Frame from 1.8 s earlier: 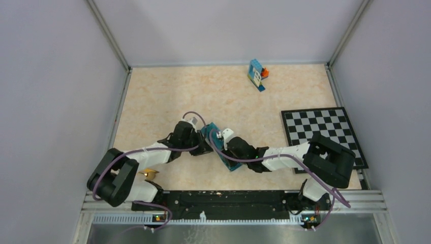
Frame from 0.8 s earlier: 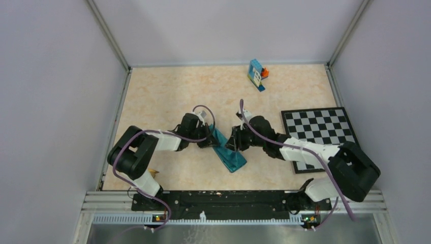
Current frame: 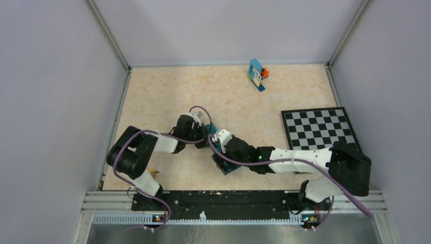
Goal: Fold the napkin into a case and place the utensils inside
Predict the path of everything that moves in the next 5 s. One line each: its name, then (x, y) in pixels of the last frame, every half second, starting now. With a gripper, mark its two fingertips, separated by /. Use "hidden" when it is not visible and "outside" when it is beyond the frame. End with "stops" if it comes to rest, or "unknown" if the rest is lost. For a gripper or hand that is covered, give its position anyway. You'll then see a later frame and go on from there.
teal napkin: (222, 148) (220, 148) (219, 150) (217, 153) (216, 155) (227, 150) (232, 149) (233, 148) (226, 145) (200, 136) (189, 134)
robot's left gripper: (217, 143)/(217, 143) (216, 143)/(216, 143) (214, 144)/(215, 143) (186, 124)/(196, 121) (182, 132)/(193, 129) (204, 142)/(213, 139) (219, 134)/(225, 131) (222, 127)/(230, 124) (223, 124)/(231, 121) (197, 113)/(209, 110) (174, 131)/(188, 127)
robot's right gripper: (218, 165)/(229, 153) (216, 160)/(222, 153) (221, 155)/(221, 155) (206, 160)/(206, 160) (220, 154)/(220, 154) (240, 146)/(244, 147) (234, 151)/(237, 150) (245, 157)/(249, 156) (240, 159)/(243, 159) (203, 151)/(206, 150) (199, 143)/(204, 143)

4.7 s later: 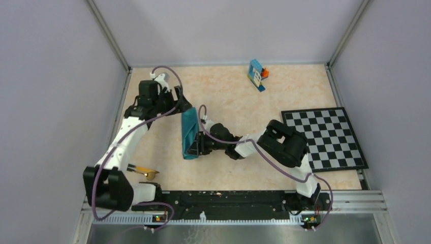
teal napkin: (191, 133) (189, 134) (185, 132) (181, 130) (179, 130) stops
gold spoon with dark handle: (137, 171) (137, 171) (137, 171) (137, 171) (137, 171) (137, 171) (137, 167) (136, 149) stops
gold knife with dark handle: (139, 168) (139, 168) (139, 168) (139, 168) (139, 168) (139, 168) (139, 164) (141, 150) (141, 145) stops
robot's left gripper: (178, 109)/(192, 106) (175, 131)/(189, 127) (176, 142)/(189, 136) (176, 144)/(188, 136) (160, 148)/(172, 134) (137, 172)/(141, 153) (138, 173)/(139, 155) (141, 149)/(146, 134) (141, 160)/(146, 142) (141, 163)/(138, 148) (139, 161)/(133, 147)
robot's right gripper: (186, 152)/(191, 151) (203, 148)/(207, 148) (181, 151)/(182, 151) (204, 143)/(208, 143) (206, 147)/(210, 146) (206, 148)/(210, 147) (207, 148)/(209, 146) (207, 148)/(210, 147) (207, 148)/(210, 147) (207, 146)/(210, 145) (208, 144)/(211, 144)

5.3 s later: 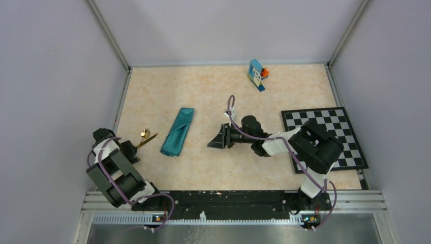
gold spoon with dark handle: (137, 146) (138, 147) (140, 148) (142, 149) (140, 154) (140, 155) (152, 146) (176, 130) (183, 133) (188, 134) (187, 133)
robot's left gripper: (139, 160)/(135, 150) (138, 160)/(136, 152) (138, 158)/(137, 154) (138, 155)/(137, 154) (134, 157)/(134, 156) (130, 157)/(130, 155) (142, 131)/(143, 130) (175, 122)/(176, 122) (188, 126)/(189, 126) stops
robot's right gripper: (208, 144)/(211, 143) (208, 144)/(211, 144) (208, 144)/(210, 144) (208, 144)/(210, 144) (208, 144)/(210, 143) (208, 146)/(211, 145) (201, 149)/(204, 147) (190, 145)/(193, 144) (187, 136)/(190, 136) (187, 140)/(189, 140) (186, 149)/(187, 149)

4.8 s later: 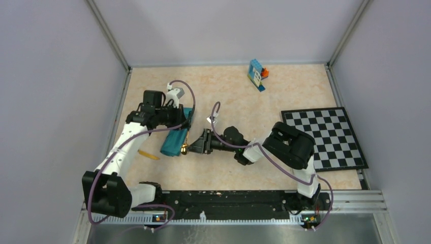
gold spoon with dark handle: (187, 133) (187, 133) (183, 129) (179, 141) (176, 149) (177, 147) (180, 143) (182, 138) (183, 133) (183, 131) (182, 129)
robot's left gripper: (189, 125)/(190, 126) (189, 125)/(190, 125) (164, 124)/(176, 120) (166, 148)/(167, 147) (165, 147)/(165, 147) (164, 148)/(164, 148) (164, 147)/(165, 146) (167, 151)/(168, 149) stops
robot's right gripper: (186, 149)/(188, 148) (187, 149)/(187, 149) (181, 147)/(181, 147) (176, 166)/(176, 166) (175, 167)/(175, 167) (176, 162)/(176, 162) (177, 161)/(177, 161) (180, 154)/(180, 154) (177, 147)/(177, 147) (176, 144)/(176, 144) (174, 140)/(174, 140)

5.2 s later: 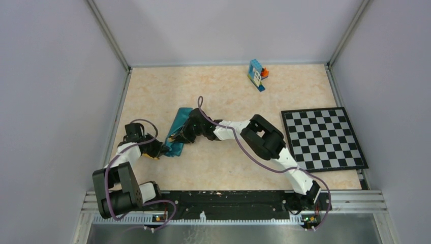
teal napkin: (178, 132) (184, 136) stops
gold knife with dark handle: (142, 152) (142, 152) (142, 152) (141, 153) (140, 154) (141, 153) (156, 138) (171, 132) (175, 134) (183, 142) (191, 151)
robot's left gripper: (168, 150)/(169, 148) (158, 153)/(165, 142) (141, 155)/(149, 138) (133, 162)/(138, 145) (132, 157)/(135, 147) (133, 153)/(133, 153) (147, 128)/(147, 128) (171, 124)/(172, 124) (173, 127)/(174, 126) (172, 128)/(177, 125) (179, 142)/(182, 140)
robot's right gripper: (173, 139)/(175, 140) (177, 140)/(183, 146) (178, 143)/(188, 148) (181, 146)/(192, 146) (190, 140)/(201, 137) (197, 138)/(208, 135) (194, 143)/(202, 140) (180, 144)/(185, 142) (180, 146)/(182, 145) (179, 146)/(179, 146) (198, 163)/(198, 163)

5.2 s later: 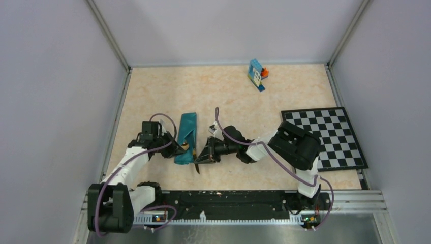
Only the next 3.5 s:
gold knife with dark handle: (195, 154) (194, 149) (193, 144) (192, 139) (191, 133) stops
robot's left gripper: (184, 151)/(184, 151) (183, 155)/(183, 155) (182, 156)/(182, 156) (182, 156)/(182, 156) (182, 156)/(182, 156) (181, 156)/(181, 156) (173, 146)/(181, 139) (168, 91)/(181, 98)
robot's right gripper: (195, 162)/(195, 162) (194, 162)/(194, 162) (191, 153)/(191, 153) (188, 144)/(188, 144) (189, 141)/(190, 142) (186, 139)/(192, 142) (199, 137)/(209, 136) (263, 96)/(281, 88)

